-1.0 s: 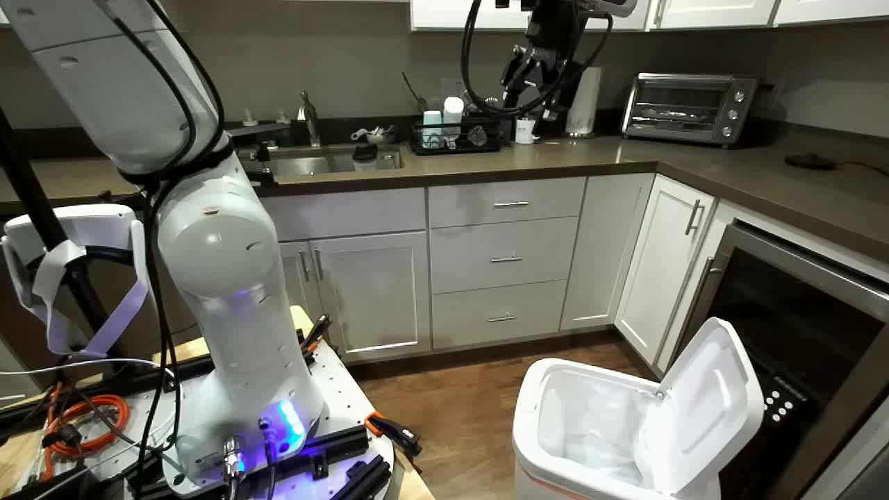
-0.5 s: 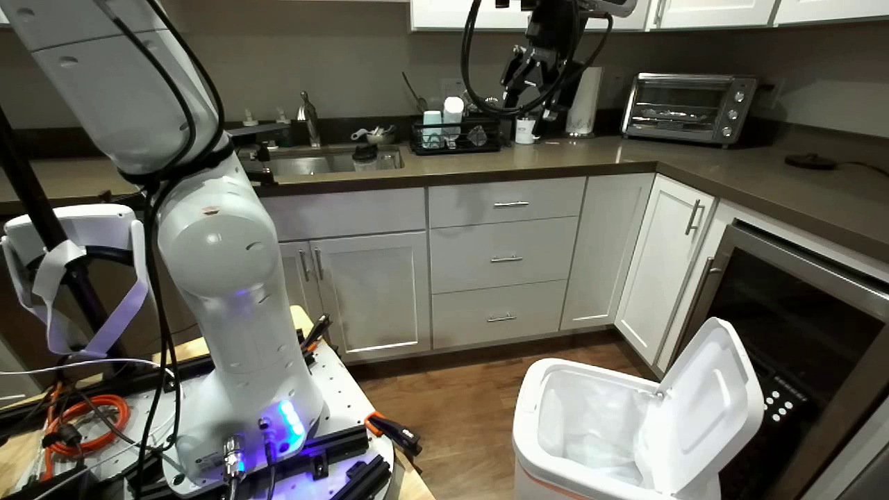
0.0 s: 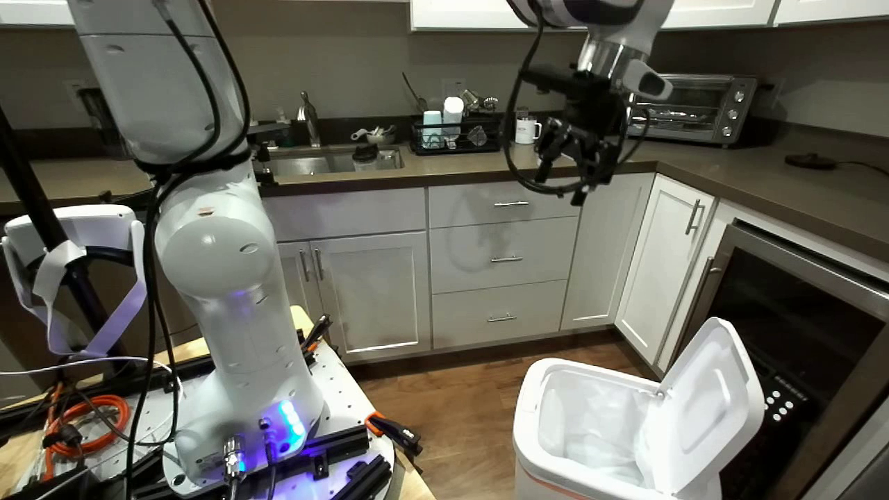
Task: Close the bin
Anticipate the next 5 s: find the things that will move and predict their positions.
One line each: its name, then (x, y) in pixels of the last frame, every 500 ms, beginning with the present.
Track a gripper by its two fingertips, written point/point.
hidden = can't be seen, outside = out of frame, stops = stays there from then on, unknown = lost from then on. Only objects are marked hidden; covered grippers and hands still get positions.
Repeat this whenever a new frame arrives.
white bin lid: (702, 407) (702, 407) (702, 407) (702, 407) (702, 407) (702, 407) (698, 406) (690, 403) (681, 401) (664, 402) (629, 416)
gripper: (574, 205)/(541, 184) (647, 301)/(607, 277) (699, 342)/(657, 315) (707, 276)/(667, 255) (738, 316)/(704, 299) (734, 332)/(722, 325) (735, 311)/(734, 310) (753, 325)/(751, 325) (724, 352)/(723, 352) (662, 339)/(662, 338) (637, 406)/(636, 405)

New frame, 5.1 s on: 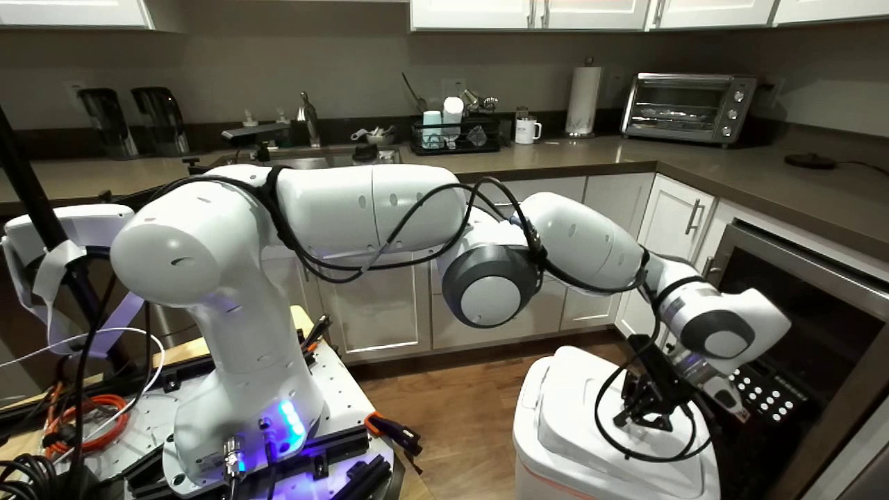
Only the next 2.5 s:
gripper: (619, 424)/(618, 423) (586, 423)/(586, 422) (596, 374)/(596, 373) (620, 318)/(619, 317) (635, 280)/(634, 279) (627, 260)/(624, 258)

